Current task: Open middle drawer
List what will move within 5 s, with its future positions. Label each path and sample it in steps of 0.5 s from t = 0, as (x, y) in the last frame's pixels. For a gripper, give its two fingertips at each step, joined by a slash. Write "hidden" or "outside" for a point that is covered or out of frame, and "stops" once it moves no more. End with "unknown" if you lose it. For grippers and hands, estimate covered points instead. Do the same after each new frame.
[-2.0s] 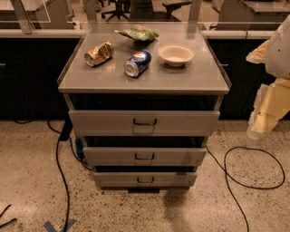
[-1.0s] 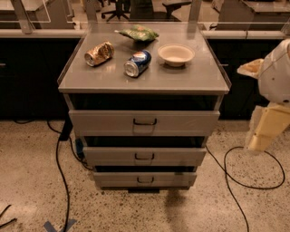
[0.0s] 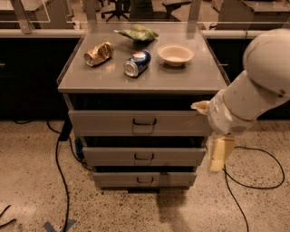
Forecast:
robot gripper: (192, 106)/(214, 171) (184, 117)/(204, 175) (179, 123)/(198, 179) (174, 128)/(194, 181) (170, 132)/(189, 184) (158, 137)/(176, 181) (159, 140)/(176, 184) (156, 148)/(172, 190) (149, 153)/(165, 194) (144, 157)/(159, 195) (141, 156)/(156, 194)

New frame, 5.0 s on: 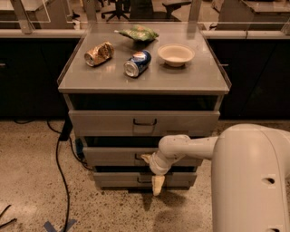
gray drawer with black handle: (145, 151) (145, 151) (145, 151) (145, 152) (145, 153) (145, 154) (145, 156) stops
robot gripper: (141, 156)/(156, 194) (140, 155)/(155, 192) (139, 156)/(154, 194) (139, 158)/(150, 188) (139, 160)/(147, 181) (140, 162)/(144, 177) (141, 166)/(142, 175) stops

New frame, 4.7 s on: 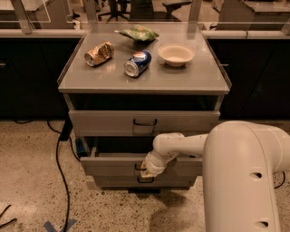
robot gripper: (141, 167)/(142, 176) (141, 168)/(142, 177) (141, 169)/(143, 177) (141, 169)/(143, 178) (141, 170)/(142, 179) (141, 172)/(142, 181) stops

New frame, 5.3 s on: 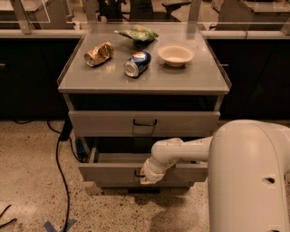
robot gripper: (141, 174)/(142, 183) (141, 174)/(142, 184) (141, 174)/(142, 184) (141, 176)/(142, 186) (141, 177)/(142, 186) (141, 178)/(142, 188) (141, 179)/(142, 189) stops

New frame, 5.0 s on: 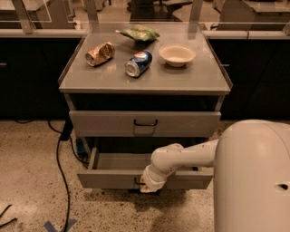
robot gripper: (141, 181)/(142, 191) (141, 182)/(142, 191) (141, 182)/(142, 192) (141, 182)/(143, 192) (141, 183)/(142, 193) (141, 183)/(142, 193) (141, 183)/(142, 193) (139, 180)/(149, 203) (137, 177)/(156, 212) (134, 170)/(155, 209) (134, 160)/(158, 202)

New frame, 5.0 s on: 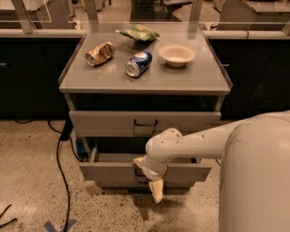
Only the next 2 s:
robot gripper: (134, 160)/(158, 202) (138, 157)/(164, 201) (157, 153)/(184, 203) (182, 150)/(211, 208) (208, 146)/(237, 212)

